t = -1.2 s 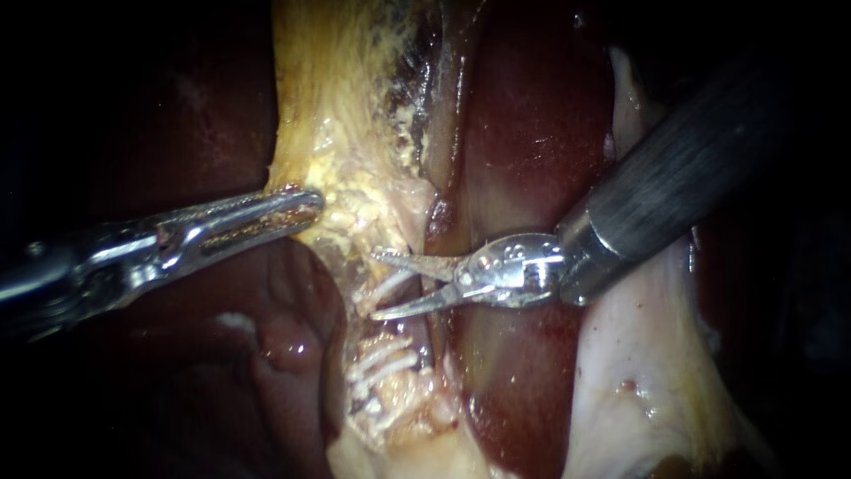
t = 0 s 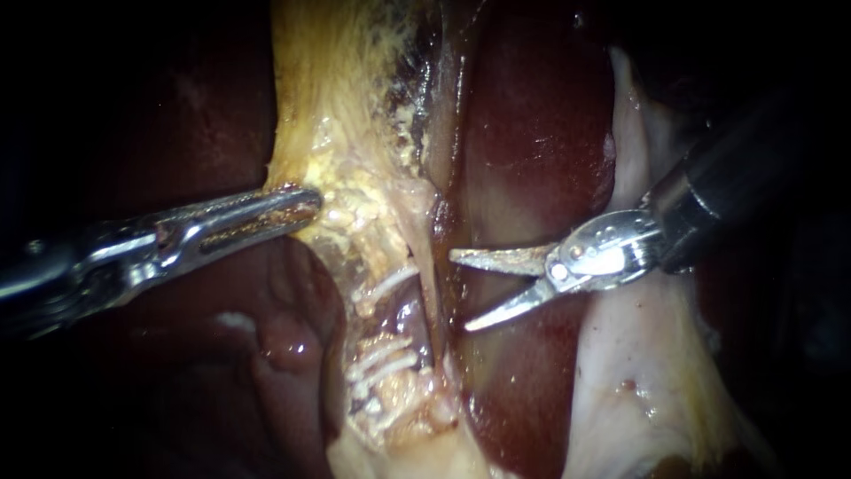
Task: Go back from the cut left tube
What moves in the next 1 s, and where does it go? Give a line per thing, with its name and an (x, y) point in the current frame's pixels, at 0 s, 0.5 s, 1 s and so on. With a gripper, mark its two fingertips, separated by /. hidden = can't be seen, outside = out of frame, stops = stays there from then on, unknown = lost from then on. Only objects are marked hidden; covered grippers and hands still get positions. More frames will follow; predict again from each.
right gripper: (451, 254)/(465, 327) (476, 239)/(492, 314) (496, 236)/(513, 311)

